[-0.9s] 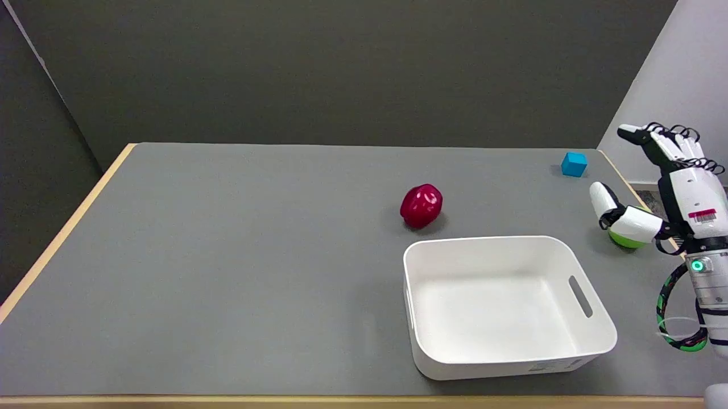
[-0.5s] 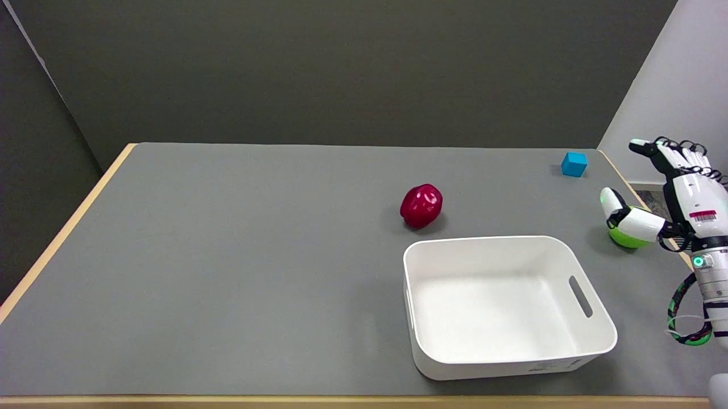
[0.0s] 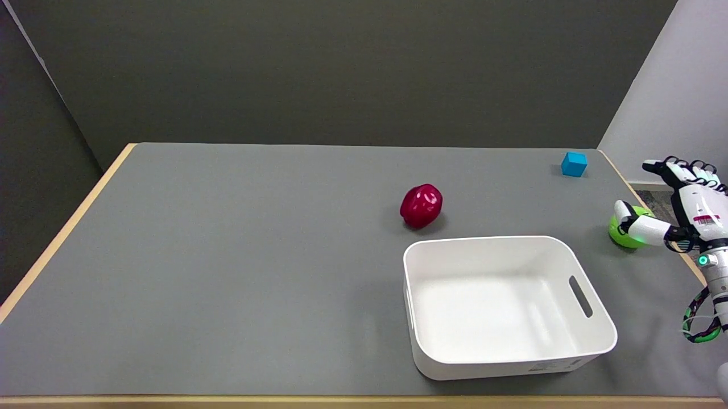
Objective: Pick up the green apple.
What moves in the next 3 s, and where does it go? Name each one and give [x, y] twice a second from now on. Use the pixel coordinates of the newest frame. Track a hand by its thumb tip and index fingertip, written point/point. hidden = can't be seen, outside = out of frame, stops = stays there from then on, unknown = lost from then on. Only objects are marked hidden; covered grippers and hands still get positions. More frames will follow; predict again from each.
green apple: [630, 227] [630, 227] [630, 227] [631, 228] [629, 232] [625, 216] [619, 173]
white five-fingered robot hand: [619, 203]/[645, 165] [614, 209]/[638, 175] [610, 220]/[630, 186] [608, 231]/[623, 199] [597, 240]/[621, 211] [587, 226]/[618, 197] [576, 184]/[610, 151]

